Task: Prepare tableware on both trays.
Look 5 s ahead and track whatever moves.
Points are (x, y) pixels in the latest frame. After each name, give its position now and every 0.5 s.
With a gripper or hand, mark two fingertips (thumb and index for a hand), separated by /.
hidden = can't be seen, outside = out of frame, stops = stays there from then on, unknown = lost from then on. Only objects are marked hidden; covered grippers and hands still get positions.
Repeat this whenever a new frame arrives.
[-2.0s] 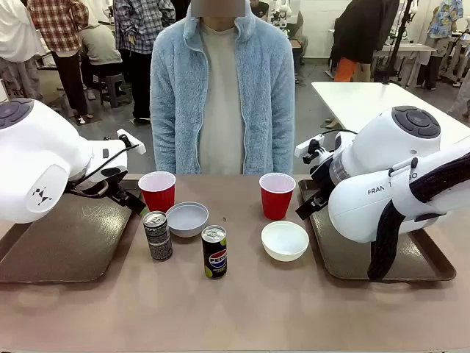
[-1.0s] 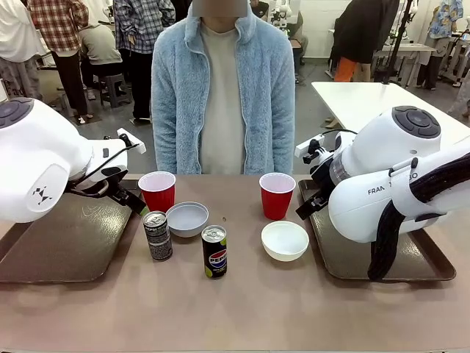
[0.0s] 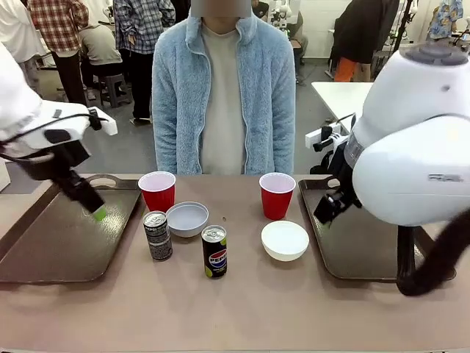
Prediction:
red plastic cup: (158, 192) (158, 192) (158, 192) (158, 192) (158, 192) (158, 192) (158, 192) (158, 192) (168, 166) (196, 112) (197, 104)
hand on the left: outside outside outside outside outside outside (173, 154)/(169, 161) (177, 170)/(148, 173) (182, 155)/(148, 170) (191, 110)/(192, 129) (186, 104)/(193, 119)
robot's left gripper: (105, 214)/(81, 195) (85, 242)/(62, 222) (72, 194)/(63, 201) outside outside stops
robot's right gripper: (354, 203)/(323, 221) (356, 237)/(322, 258) (363, 199)/(334, 193) (443, 205)/(432, 178) outside outside/(469, 207) outside outside outside/(466, 183) (436, 192)/(388, 178) (378, 184)/(337, 173)

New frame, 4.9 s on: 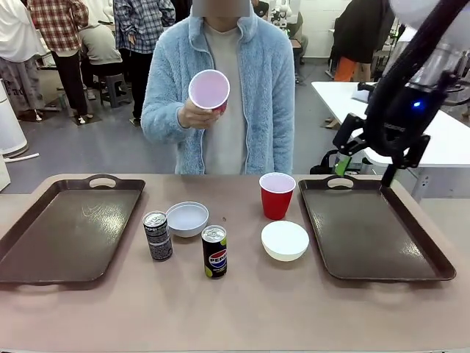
red plastic cup: (209, 92) (147, 154) (60, 186) (54, 187) stops
white bowl: (285, 240) (285, 240) (285, 240) (285, 240) (285, 240) (285, 240) (285, 240) (285, 240) (286, 242) (285, 232) (312, 213)
hand on the left: (193, 96)/(212, 111) (156, 137)/(116, 149) (79, 181)/(37, 170) (108, 176)/(84, 170) outside outside outside outside outside outside outside
hand on the right: outside outside outside outside outside outside outside outside (262, 169)/(266, 174) (230, 175)/(238, 180) (202, 215)/(223, 225)
robot's right gripper: (384, 186)/(341, 175) (377, 184)/(336, 172) (344, 202)/(304, 196) (331, 213)/(294, 211) (326, 223)/(289, 221) (328, 233)/(292, 230) (321, 241)/(296, 239) (313, 243)/(307, 243) (310, 246)/(309, 246) (308, 241)/(308, 240) (328, 215)/(328, 215)

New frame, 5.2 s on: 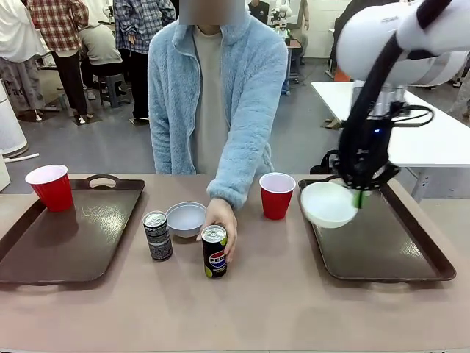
white bowl: (330, 204) (368, 200) (384, 203) (378, 210) (384, 220) (409, 244) (393, 234) (371, 222) (362, 224) stops
black and lime Pepsi can: (214, 252) (213, 184) (220, 98) (261, 116) (342, 164) (373, 188) (379, 193) (379, 193) hidden (379, 193) (379, 193)
hand on the right: (198, 239)/(225, 254) (210, 178)/(214, 190) (227, 93)/(212, 104) (251, 108)/(256, 115) (329, 159)/(346, 161) (358, 190)/(391, 189) (350, 162)/(357, 154) outside outside outside outside
robot's right gripper: (354, 208)/(353, 208) (408, 201)/(408, 200) (411, 210)/(411, 209) (404, 218)/(403, 218) (415, 229)/(415, 229) (449, 250)/(448, 250) (426, 235)/(425, 235) (396, 228)/(395, 227) (386, 230)/(386, 229) (404, 227)/(369, 220) (412, 208)/(377, 203)

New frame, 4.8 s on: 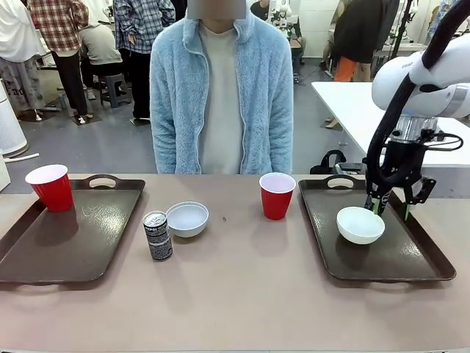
black soda can with white print: (158, 235) (158, 235) (158, 235) (158, 235) (160, 227) (169, 188) (215, 78) (215, 85) (142, 174) (85, 193) (86, 194)
hand on the left: outside (181, 169)/(177, 174) (179, 184)/(170, 190) (176, 209)/(159, 215) (174, 220)/(151, 228) (178, 175)/(155, 190) (205, 72)/(225, 84) (206, 79)/(225, 91) (156, 165)/(134, 175) (95, 193)/(71, 193) (117, 172)/(103, 174)
robot's left gripper: outside outside outside outside outside (11, 169)/outside (52, 185)/(20, 189) (99, 200)/(67, 197) (86, 219)/(56, 209) (22, 245)/outside (25, 248)/outside
robot's right gripper: (410, 216)/(371, 209) (425, 197)/(382, 191) (437, 182)/(390, 179) (436, 181)/(390, 178) (436, 181)/(390, 178) outside/(445, 169) outside outside outside stops

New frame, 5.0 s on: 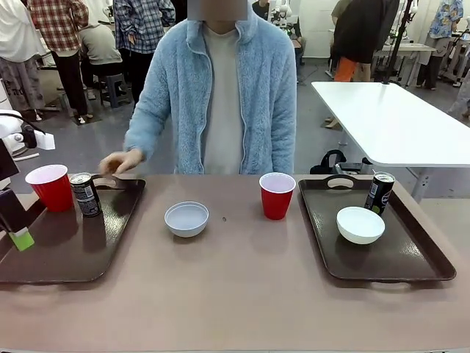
red plastic cup: (277, 196) (277, 196) (277, 196) (277, 196) (276, 196) (275, 196) (275, 196) (311, 190) (339, 187) stops
light gray bowl: (187, 219) (187, 219) (187, 219) (187, 219) (187, 219) (187, 219) (187, 219) (184, 218) (172, 210) (127, 191) (83, 208)
hand on the right: outside outside outside outside outside outside (261, 188)/(291, 199) (294, 187)/(326, 192) (321, 180)/(352, 183) (320, 157)/(344, 163) outside
robot's left gripper: (25, 248)/outside (72, 233)/(43, 220) (142, 200)/(111, 191) (169, 190)/(140, 185) (170, 191)/(141, 186) (174, 212)/(156, 208) (174, 217)/(164, 214) (170, 215)/(168, 214) (158, 204)/(157, 204) (95, 184)/(93, 184) (44, 203)/(42, 203)

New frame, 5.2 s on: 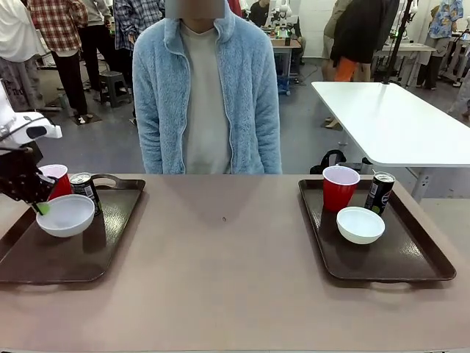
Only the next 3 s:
light gray bowl: (65, 215) (71, 235) (68, 238) stops
robot's left gripper: (42, 211)/(41, 211) (55, 231)/(41, 229) (66, 209)/(33, 206) (74, 183)/(42, 182) (74, 181)/(39, 180) (77, 177)/(45, 179) (43, 138)/(37, 167)

